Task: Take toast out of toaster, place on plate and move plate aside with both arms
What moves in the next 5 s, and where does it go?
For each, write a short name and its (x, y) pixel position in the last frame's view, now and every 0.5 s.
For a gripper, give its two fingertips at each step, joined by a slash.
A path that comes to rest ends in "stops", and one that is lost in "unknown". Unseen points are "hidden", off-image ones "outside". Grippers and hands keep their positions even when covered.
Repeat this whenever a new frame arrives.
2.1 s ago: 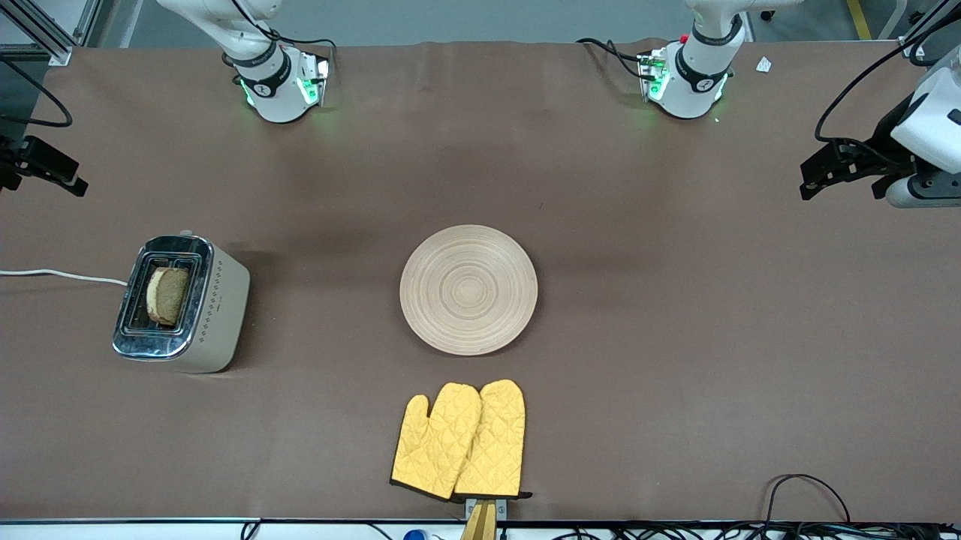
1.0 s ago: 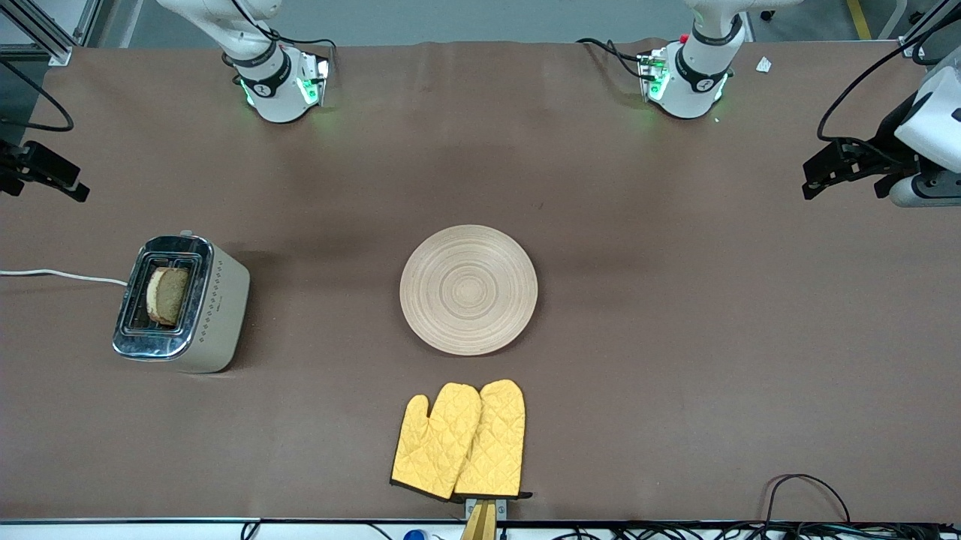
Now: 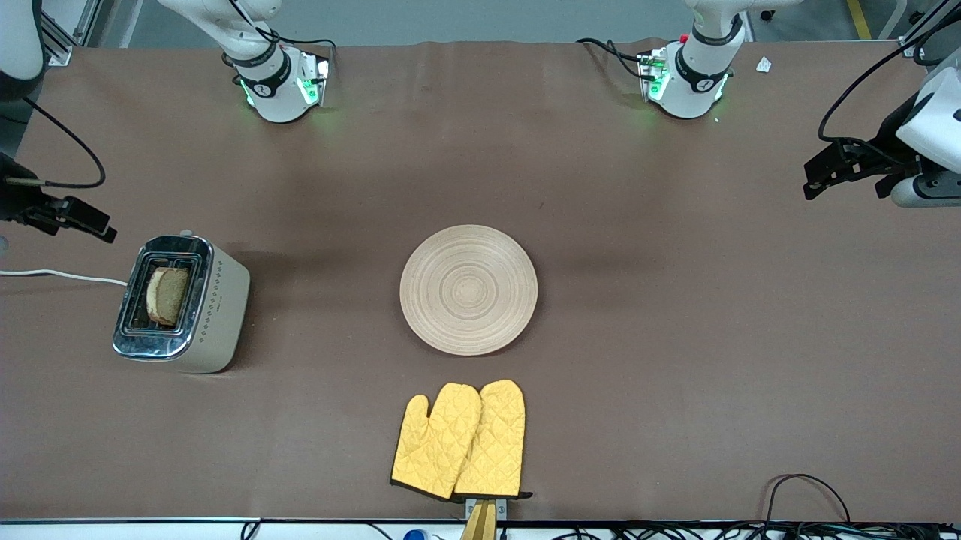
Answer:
slice of toast: (167, 295) (167, 295) (167, 295) (167, 295) (167, 295) (154, 282) (201, 280) (324, 291) (418, 278) (457, 265) (457, 285)
robot's left gripper: (809, 194)/(876, 192) (809, 201)/(876, 199) (807, 205)/(873, 203) (806, 205)/(871, 204) (807, 206)/(873, 204) (808, 206)/(874, 204) (809, 206)/(875, 204) (809, 207)/(875, 205) (816, 211)/(881, 208) stops
robot's right gripper: (58, 230)/(111, 238) (86, 258)/(133, 267) (109, 282)/(155, 285) (136, 293)/(170, 295) (158, 296)/(163, 296) (137, 287)/(143, 287) (156, 270)/(160, 270) (304, 289)/(307, 290) (403, 286)/(405, 286) (442, 265)/(444, 265) (441, 289)/(444, 289)

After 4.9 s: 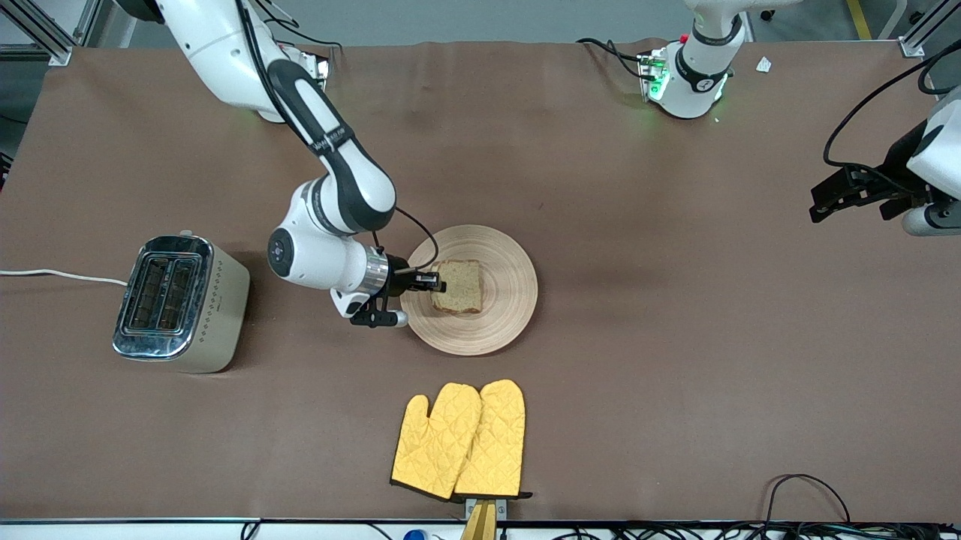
robot's left gripper: (815, 217)/(880, 214) (804, 219)/(869, 218) (801, 222)/(866, 220) (799, 221)/(863, 220) (752, 246)/(803, 248) (700, 283)/(730, 293) (626, 304)/(647, 317) (571, 299)/(585, 312) (552, 295)/(565, 304) (538, 289)/(549, 295) (525, 286)/(534, 290)
robot's right gripper: (442, 287)/(444, 287) (428, 289)/(430, 289) (407, 284)/(430, 284) (371, 285)/(398, 286) (321, 301)/(351, 302) (225, 323)/(260, 325) (98, 294)/(143, 299) (17, 270)/(74, 276) (24, 196)/(93, 198) (36, 191)/(103, 192) (18, 198)/(86, 201)

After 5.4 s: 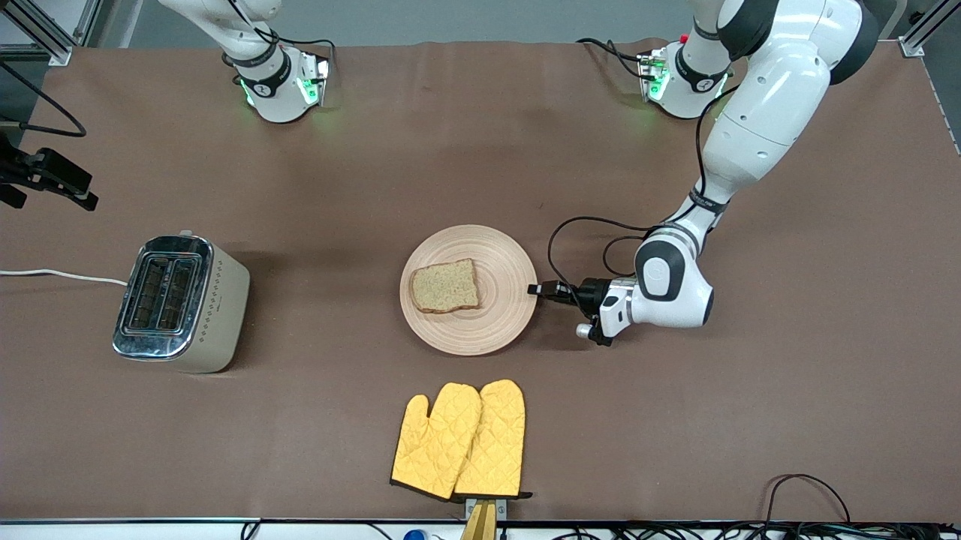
slice of toast: (444, 287) (458, 301) (472, 316) (535, 332) (619, 337) (668, 327) (677, 321) stops
round wooden plate: (468, 289) (484, 303) (499, 316) (565, 331) (647, 335) (695, 325) (702, 319) stops
robot's left gripper: (527, 288)/(531, 290) (527, 292)/(529, 294) (543, 309)/(545, 310) (634, 321)/(635, 321) (720, 322)/(721, 322) (764, 309)/(764, 310) (764, 304)/(764, 305) (771, 305)/(773, 310) (813, 321)/(824, 326) (795, 305)/(824, 304) (765, 266)/(814, 265)

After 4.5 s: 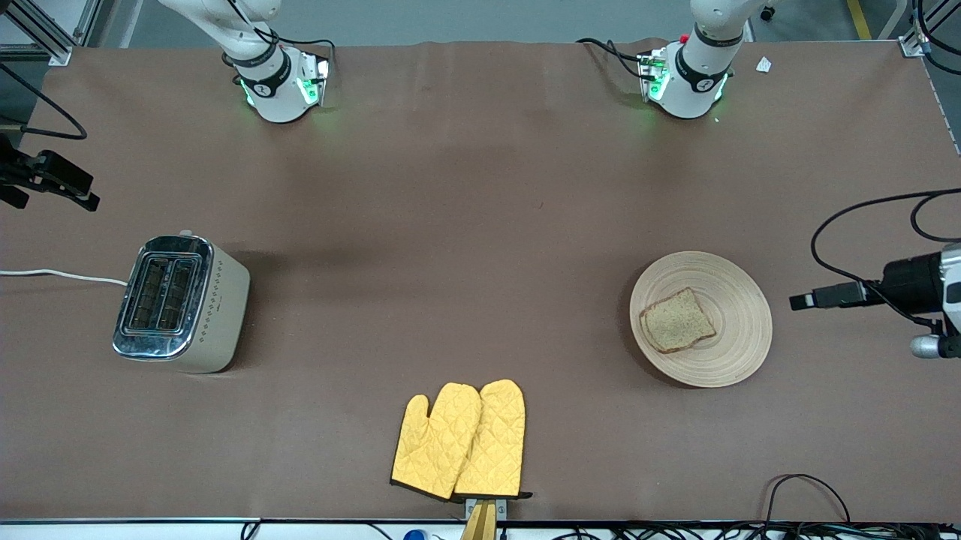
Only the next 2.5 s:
robot's left gripper: (793, 304)/(822, 301) (763, 264)/(814, 264) (795, 229)/(860, 226) (822, 191)/(893, 190) (819, 162)/(888, 161) (815, 161)/(884, 161)

